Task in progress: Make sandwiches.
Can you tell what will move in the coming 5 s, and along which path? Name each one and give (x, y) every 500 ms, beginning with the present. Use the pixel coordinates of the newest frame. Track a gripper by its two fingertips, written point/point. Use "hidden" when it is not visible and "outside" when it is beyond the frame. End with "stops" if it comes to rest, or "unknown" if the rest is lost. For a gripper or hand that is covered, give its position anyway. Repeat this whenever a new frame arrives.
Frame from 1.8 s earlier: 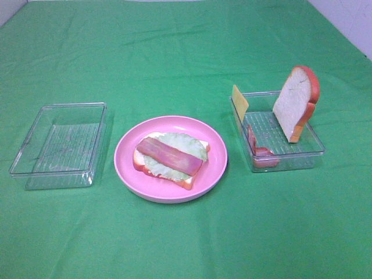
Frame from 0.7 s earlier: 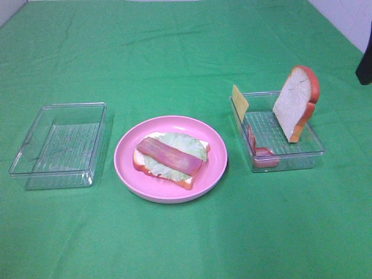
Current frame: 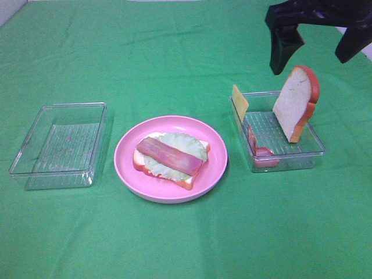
bacon strip: (259, 151) (259, 151) (259, 151) (259, 151) (259, 151) (260, 151) (261, 151) (260, 139) (256, 108) (178, 129) (141, 149)
black robot gripper: (276, 74)/(342, 63) (259, 94)/(320, 84) (242, 114)/(299, 106) (226, 133)/(279, 127) (230, 139)/(274, 134) (239, 143)/(267, 139) (251, 142)/(260, 140) (256, 134)/(261, 131) (256, 98)/(261, 95) (177, 121)/(183, 117) (147, 139)/(153, 135)

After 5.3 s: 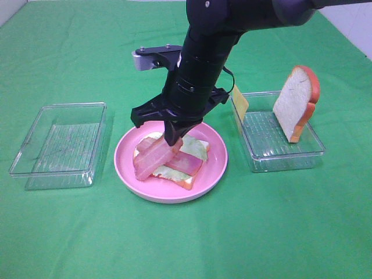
bacon strip: (156, 158) (167, 154) (173, 153) stops
black robot gripper: (171, 146)/(176, 142) (186, 142)/(190, 137) (175, 144)/(204, 127) (178, 99)/(223, 78) (224, 73)/(272, 59) (218, 96)/(263, 85) (213, 112)/(259, 103) (214, 116)/(259, 108) (216, 115)/(256, 108) (229, 109)/(250, 105) (237, 107)/(245, 104)

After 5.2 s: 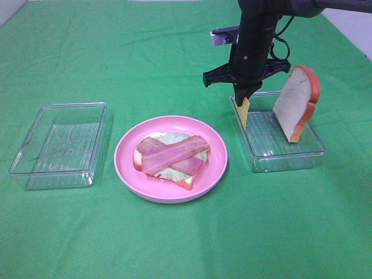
yellow cheese slice: (242, 109) (240, 68) (194, 106) (149, 149) (161, 154) (168, 154) stops
black robot gripper: (239, 106)/(244, 103) (236, 66)/(241, 63) (190, 103)/(195, 99) (146, 143)/(151, 139) (166, 145)/(170, 140) (157, 150)/(193, 128) (185, 100)/(232, 76) (231, 45)/(281, 27) (285, 49)/(335, 45) (281, 91)/(325, 90) (286, 99)/(314, 96)

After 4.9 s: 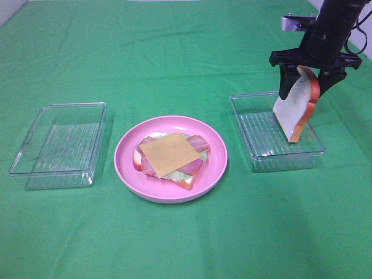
white bread slice: (296, 104) (290, 90) (254, 62) (181, 84) (148, 123) (150, 131) (152, 143) (158, 151) stops
black robot gripper: (282, 99)/(319, 97) (291, 85)/(306, 80) (258, 58)/(274, 52) (185, 80)/(202, 73) (152, 119)/(168, 109) (154, 126)/(170, 116) (158, 137)/(173, 127) (162, 142)/(198, 129) (173, 104)/(216, 86) (184, 47)/(234, 28) outside

